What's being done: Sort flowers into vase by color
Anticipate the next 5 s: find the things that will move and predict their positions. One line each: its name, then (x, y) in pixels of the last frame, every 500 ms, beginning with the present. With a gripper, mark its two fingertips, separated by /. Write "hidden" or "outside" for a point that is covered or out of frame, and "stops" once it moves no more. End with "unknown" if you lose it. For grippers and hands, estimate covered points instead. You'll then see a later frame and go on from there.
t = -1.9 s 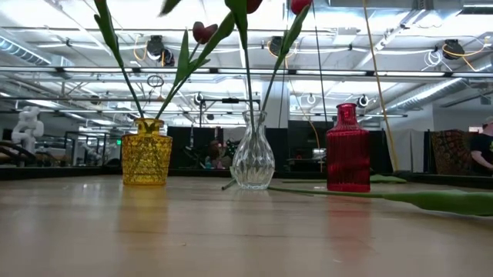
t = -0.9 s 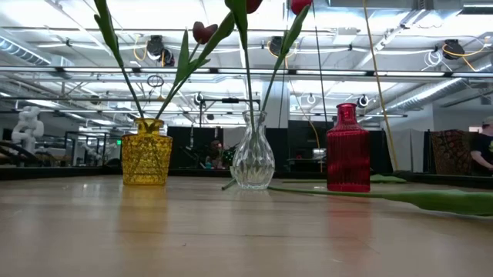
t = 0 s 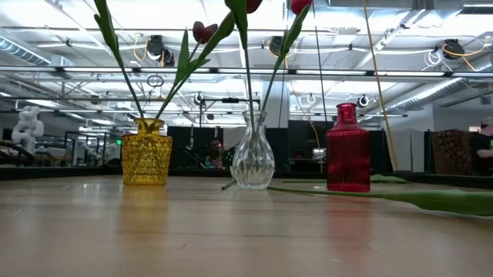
red tulip with green stem: hidden hidden hidden hidden hidden hidden hidden hidden (293, 23) (282, 41) (274, 47)

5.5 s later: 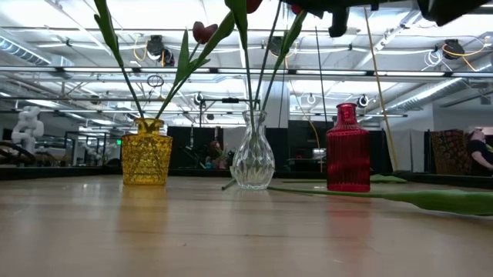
red tulip with green stem: (268, 51) (265, 54) (263, 57) (259, 61) (260, 63) (263, 65) (268, 66) stops
robot's left gripper: outside outside outside outside outside outside outside outside outside (184, 17)/(178, 7) (180, 82)/(178, 76)
robot's right gripper: outside (265, 15)/(265, 15) (261, 21)/(262, 23) (249, 27)/(254, 36) (242, 22)/(252, 36) (254, 13)/(261, 24) (270, 9)/(274, 20) outside/(302, 10) (354, 54)/(353, 55) (364, 110)/(364, 104) (353, 119)/(354, 116)

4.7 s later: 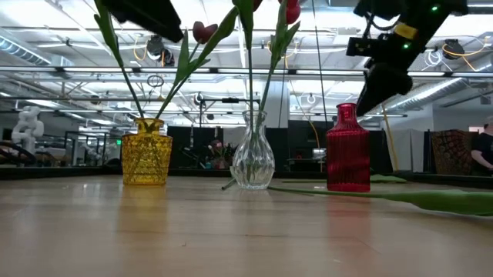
tulip with long green stem: (250, 178) (250, 178) (250, 178) (250, 178) (250, 178) (250, 178) (250, 178) (250, 178) (248, 178) (241, 178) (236, 174)
robot's left gripper: (183, 45)/(180, 35) (177, 88)/(174, 83) (167, 24)/(163, 19) outside (156, 6)/(154, 1) (154, 5)/outside (154, 3)/outside stops
robot's right gripper: (357, 115)/(356, 111) (338, 115)/(340, 114) (307, 119)/(313, 122) (274, 131)/(280, 136) (246, 148)/(256, 155) (229, 153)/(243, 162) (234, 159)/(246, 166) (230, 159)/(244, 165) (229, 175)/(243, 181) (232, 178)/(241, 181) (233, 173)/(234, 173)

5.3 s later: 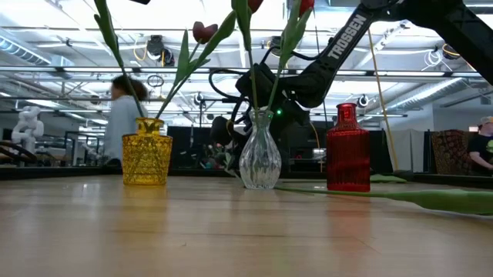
tulip with long green stem: (234, 171) (228, 152) (234, 112) (246, 62) (285, 11) hidden (387, 8) hidden hidden hidden hidden
robot's left gripper: (152, 3)/outside (152, 3)/outside (152, 2)/outside (153, 0)/outside outside outside outside outside outside outside outside
robot's right gripper: (230, 168)/(230, 168) (225, 148)/(226, 148) (234, 113)/(234, 114) (244, 67)/(244, 68) (275, 14)/(275, 15) outside outside outside outside outside outside

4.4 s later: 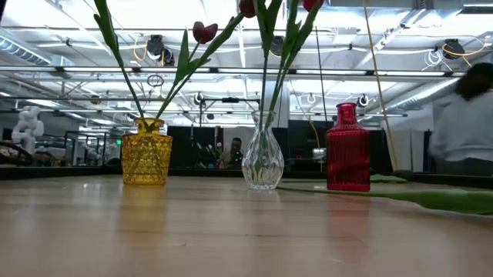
tulip with long green stem: hidden hidden hidden hidden hidden hidden hidden hidden (353, 25) (343, 38) (337, 38)

